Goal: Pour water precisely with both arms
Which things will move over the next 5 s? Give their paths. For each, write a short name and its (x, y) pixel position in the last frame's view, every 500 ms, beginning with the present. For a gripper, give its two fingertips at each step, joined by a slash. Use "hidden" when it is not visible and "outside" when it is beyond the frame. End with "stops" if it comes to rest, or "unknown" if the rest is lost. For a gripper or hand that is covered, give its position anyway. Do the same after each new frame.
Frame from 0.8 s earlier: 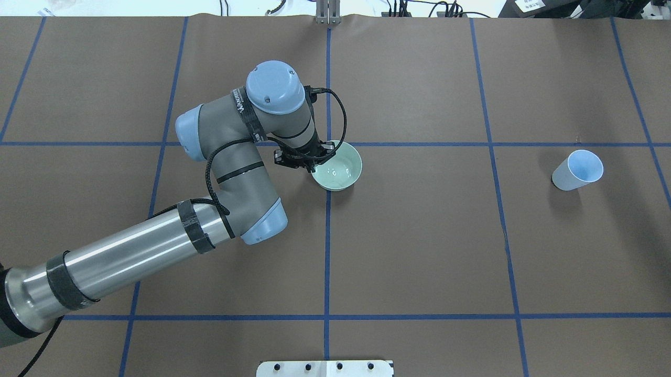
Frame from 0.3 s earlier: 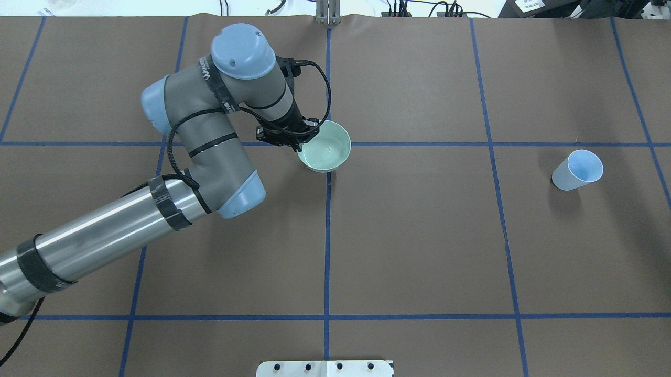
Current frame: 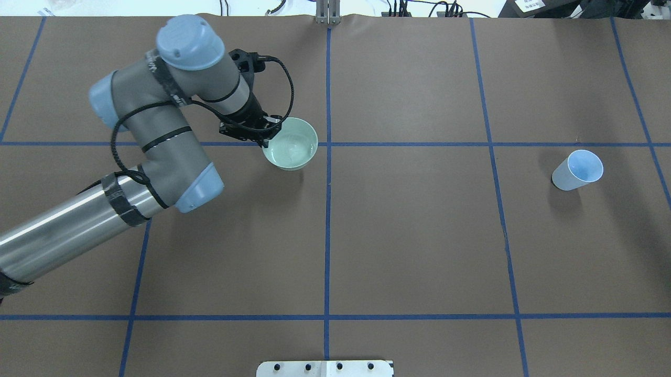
pale green bowl: (290, 145) (206, 147) (113, 157) (90, 167) (68, 178) (51, 185) stops
robot's left gripper: (266, 144)/(267, 144) (185, 143)/(185, 143) (85, 152)/(86, 152) (30, 171)/(30, 172) (27, 175)/(28, 175) (10, 161)/(37, 170) outside outside outside outside outside

